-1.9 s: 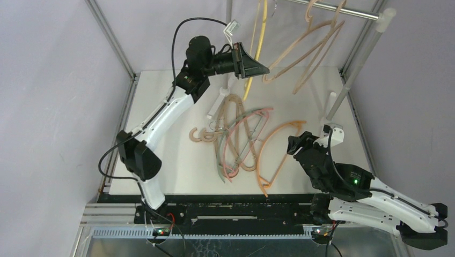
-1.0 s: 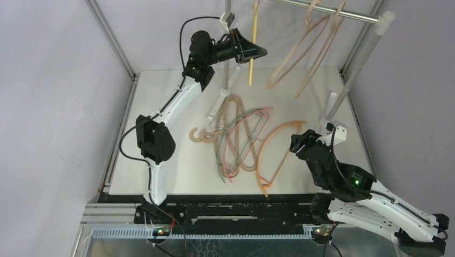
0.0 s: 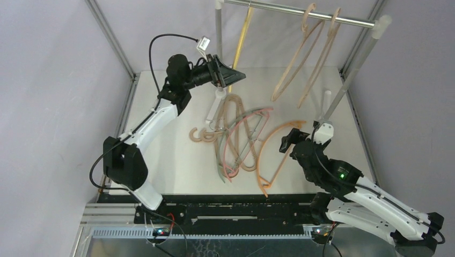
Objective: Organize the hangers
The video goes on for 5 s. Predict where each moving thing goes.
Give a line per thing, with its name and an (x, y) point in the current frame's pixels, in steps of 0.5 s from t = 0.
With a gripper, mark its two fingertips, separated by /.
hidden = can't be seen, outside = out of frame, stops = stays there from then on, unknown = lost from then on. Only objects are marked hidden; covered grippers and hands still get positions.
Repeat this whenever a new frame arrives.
yellow hanger: (240, 47) (238, 43) (237, 41) (246, 40) (243, 37) (248, 37) (244, 33) (243, 38) (245, 41) stops
beige hanger: (299, 56) (289, 54) (292, 51) (297, 54) (291, 48) (292, 51) stops
beige hanger: (320, 59) (312, 58) (315, 54) (318, 59) (312, 52) (315, 56) stops
robot's left gripper: (238, 73)/(245, 76) (236, 64)/(246, 65) (234, 57)/(246, 59) (232, 41)/(244, 44) (215, 47)/(229, 49) (194, 57)/(207, 57) (197, 95)/(209, 95) (222, 131)/(233, 134) (220, 144)/(230, 148) (221, 147)/(231, 152) (222, 148)/(232, 153)
robot's right gripper: (284, 138)/(305, 143) (283, 139)/(303, 144) (283, 139)/(303, 144) (280, 139)/(301, 144) (280, 139)/(301, 144) (279, 141)/(300, 145) (277, 143)/(298, 147) (266, 148)/(282, 151) (265, 135)/(276, 139) (266, 134)/(276, 138) (268, 133)/(268, 133)

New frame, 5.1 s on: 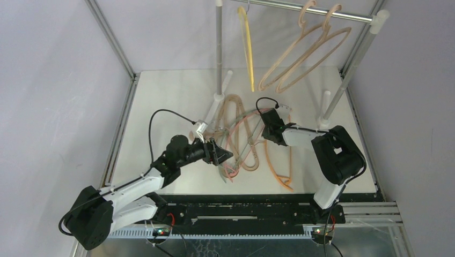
yellow hanger: (247, 44) (254, 43) (248, 43) (252, 42) (248, 43) (249, 44) (247, 46) (244, 43) (244, 41) (246, 41) (261, 46)
orange hanger: (279, 150) (276, 142) (269, 138) (261, 131) (256, 127) (253, 120) (235, 113) (217, 98) (217, 70) (227, 51) (249, 49)
robot's left gripper: (222, 149)/(232, 153) (230, 155)/(240, 163) (239, 162)/(251, 171) (248, 163)/(259, 175) (251, 159)/(262, 170) (250, 163)/(251, 164) (227, 147)/(229, 148) (209, 138)/(211, 139) (204, 111)/(206, 111) (213, 87)/(216, 88) (234, 83)/(236, 84)
robot's right gripper: (268, 133)/(268, 133) (268, 121)/(268, 121) (264, 114)/(264, 114) (257, 106)/(257, 106) (249, 109)/(249, 109) (253, 112)/(253, 112) (255, 121)/(265, 128) (262, 133)/(273, 138) (270, 138)/(282, 143) (282, 142)/(294, 148) (284, 146)/(296, 152)

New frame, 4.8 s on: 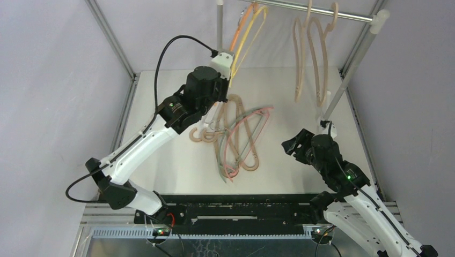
yellow hanger: (247, 43) (277, 50) (291, 44) (290, 45) (288, 46) (288, 52) (293, 55) (290, 57) (292, 56) stops
orange hanger: (237, 46) (263, 53) (259, 53) (253, 47) (247, 40) (250, 40) (259, 43) (272, 49) (274, 49) stops
robot's left gripper: (225, 81)/(227, 82) (247, 86)/(249, 87) (244, 83)/(245, 84) (222, 67)/(224, 68) (233, 65)/(234, 66) (240, 65)/(242, 65) (246, 72)/(248, 73) (260, 76)/(262, 76) (260, 75)/(272, 83) (237, 84)/(252, 96) (224, 135)/(235, 141)
robot's right gripper: (284, 143)/(295, 149) (284, 147)/(295, 152) (285, 147)/(296, 153) (284, 147)/(296, 153) (285, 147)/(296, 153) (287, 147)/(298, 153) (287, 150)/(298, 156) stops

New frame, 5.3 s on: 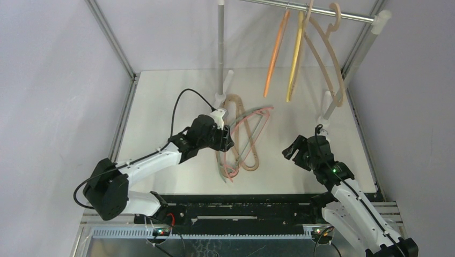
pink hanger: (242, 140) (245, 141) (248, 144) (252, 146) (251, 134) (248, 131) (248, 145) (248, 143) (242, 110) (237, 79) (238, 58)
green hanger: (237, 139) (238, 139) (239, 140) (239, 140) (230, 120) (222, 116) (223, 129) stops
robot's left gripper: (225, 141)/(233, 143) (225, 145)/(233, 148) (223, 151)/(232, 153) (231, 154)/(232, 154) (225, 144)/(225, 144) (222, 135)/(222, 135) (225, 146)/(225, 146) (227, 150)/(227, 150) (215, 98)/(215, 98) (212, 85)/(212, 85) (209, 62)/(209, 62)

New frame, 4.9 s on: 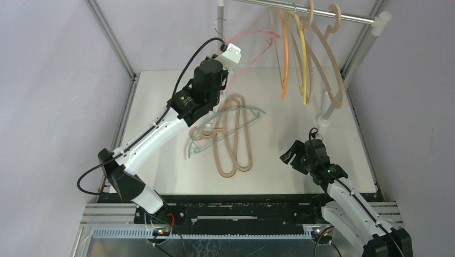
yellow hanger: (300, 55) (303, 55) (304, 52) (299, 50) (301, 53) (301, 53) (300, 55) (298, 58) (291, 56) (285, 53) (287, 52)
orange hanger: (281, 48) (294, 51) (300, 52) (296, 49) (298, 51) (297, 52) (296, 54) (294, 58) (287, 57) (283, 53) (284, 52)
pink hanger: (237, 61) (236, 55) (231, 55) (226, 48) (226, 41) (232, 41) (240, 41) (250, 40) (257, 40) (254, 41) (252, 40)
beige hanger: (306, 54) (310, 54) (312, 53) (311, 53) (310, 53) (309, 54) (307, 54) (304, 53) (299, 52) stops
beige hanger: (326, 59) (326, 59) (326, 58) (325, 58) (326, 58) (327, 58) (326, 58) (324, 58) (320, 58) (317, 56) (318, 55)
robot's left gripper: (209, 66)/(209, 66) (209, 59)/(209, 59) (205, 58)/(205, 58) (205, 53)/(205, 53) (208, 46)/(208, 46) (213, 51)/(213, 51) (215, 46)/(215, 46) (228, 40)/(228, 40) (239, 45)/(239, 45) (234, 53)/(248, 66) (199, 58)/(225, 71)

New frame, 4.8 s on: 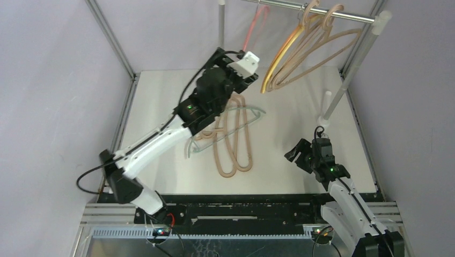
yellow hanger: (287, 52) (287, 51) (284, 48) (286, 51) (284, 49) (285, 52) (289, 55) (291, 56) (294, 57) stops
orange hanger: (284, 52) (284, 51) (282, 48) (283, 51) (282, 49) (283, 52) (286, 55) (289, 56) (291, 57) stops
green hanger: (222, 127) (222, 127) (222, 127) (222, 127) (222, 127) (223, 125) (224, 126) (224, 126) (224, 126) (225, 123) (227, 106)
robot's left gripper: (220, 53)/(242, 69) (189, 82)/(214, 91) (191, 117)/(205, 118) (196, 128)/(207, 128) (193, 130)/(205, 130) (197, 136)/(205, 136) (199, 134)/(200, 134) (195, 133)/(203, 133) (197, 142)/(205, 142) (204, 143)/(204, 143) (205, 135)/(205, 135)

